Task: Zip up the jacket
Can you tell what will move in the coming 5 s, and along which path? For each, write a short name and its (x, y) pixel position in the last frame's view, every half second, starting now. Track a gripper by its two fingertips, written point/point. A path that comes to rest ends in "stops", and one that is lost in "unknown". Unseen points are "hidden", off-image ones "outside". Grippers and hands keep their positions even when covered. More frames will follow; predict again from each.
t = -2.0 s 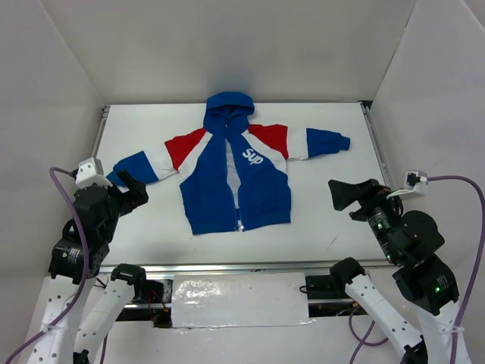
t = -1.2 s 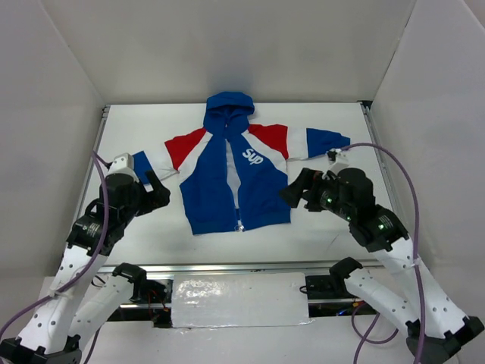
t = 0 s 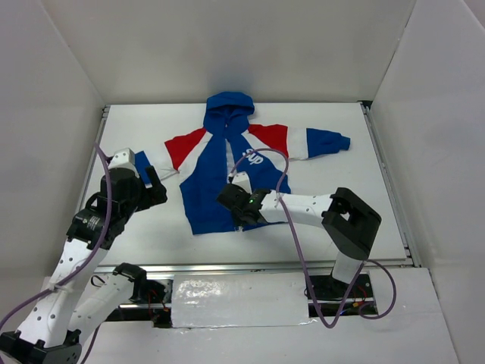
robot's right gripper: (239, 220)/(249, 217) (249, 225)/(255, 223) (244, 224)/(250, 223) (241, 226)/(244, 225) (242, 226)/(243, 225) (241, 226)/(242, 226) (243, 226)/(243, 226) (242, 230)/(243, 229) (242, 222)/(252, 220) (245, 226)/(255, 222) (245, 229)/(256, 225)

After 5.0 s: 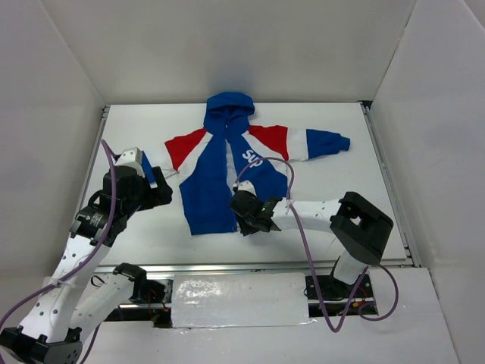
blue, red and white hooded jacket: (230, 166) (230, 166) (230, 166) (230, 166) (229, 167) (228, 168) (225, 172) stops
robot's left gripper: (144, 194)/(171, 189) (145, 194)/(171, 189) (145, 194)/(171, 189) (145, 194)/(171, 189) (145, 194)/(171, 189) (147, 194)/(173, 189) (187, 217)/(204, 213) (212, 233)/(226, 230) (207, 233)/(219, 231) (205, 236)/(218, 235) (201, 241)/(213, 241)
robot's right gripper: (246, 229)/(256, 225) (245, 229)/(256, 225) (244, 229)/(255, 225) (243, 229)/(254, 225) (244, 226)/(249, 225) (243, 229)/(243, 229) (240, 212)/(240, 212) (241, 238)/(241, 238) (245, 216)/(245, 216) (253, 213)/(253, 213) (254, 217)/(254, 217)

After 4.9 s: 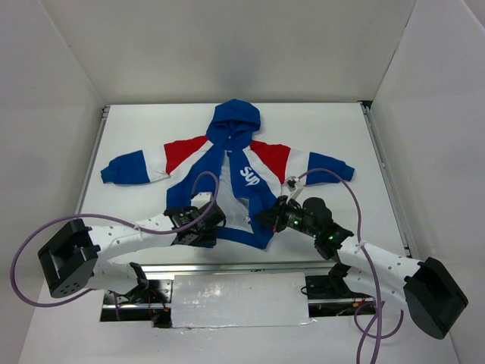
robot's left gripper: (201, 240)/(213, 240) (199, 244)/(211, 244) (202, 242)/(212, 242) (215, 239)/(215, 239) (223, 229)/(223, 229) (217, 222)/(217, 222) (205, 202)/(205, 202) (201, 207)/(201, 207) (207, 210)/(207, 210) (214, 209)/(214, 209) (214, 208)/(214, 208)
robot's right gripper: (254, 217)/(254, 217) (254, 218)/(254, 218) (254, 220)/(254, 220) (253, 220)/(253, 220) (250, 220)/(250, 220) (242, 199)/(242, 199) (239, 230)/(239, 230) (231, 203)/(231, 203) (233, 216)/(233, 216) (230, 213)/(230, 213) (229, 214)/(229, 214)

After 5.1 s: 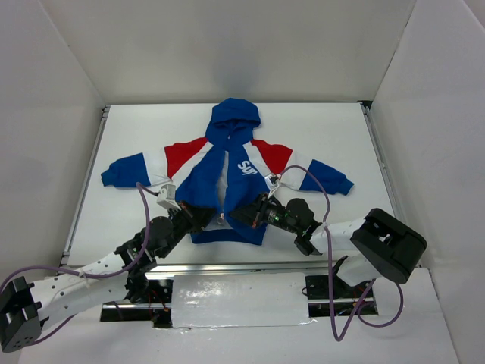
robot's left gripper: (214, 208)/(214, 208) (214, 208)/(214, 208) (215, 210)/(215, 210) (216, 211)/(216, 211) (216, 212)/(216, 212) (218, 216)/(218, 216) (216, 218)/(216, 218) (216, 220)/(216, 220) (224, 222)/(224, 222) (224, 224)/(224, 224) (225, 228)/(225, 228)

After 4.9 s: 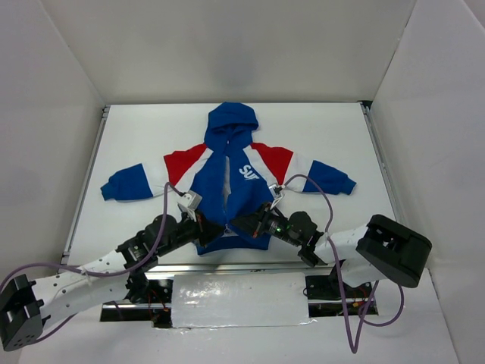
robot's left gripper: (225, 227)/(225, 227) (226, 227)/(226, 227) (223, 223)/(230, 227) (215, 221)/(228, 225) (213, 232)/(224, 232) (217, 247)/(226, 245) (220, 248)/(227, 247) (222, 246)/(229, 245) (225, 246)/(231, 245) (230, 244)/(231, 244) (229, 240)/(229, 240)
robot's right gripper: (230, 220)/(230, 220) (230, 220)/(230, 220) (235, 223)/(235, 223) (235, 225)/(235, 225) (239, 239)/(239, 239) (240, 245)/(240, 245) (238, 242)/(238, 242) (238, 242)/(238, 242) (237, 241)/(237, 241) stops

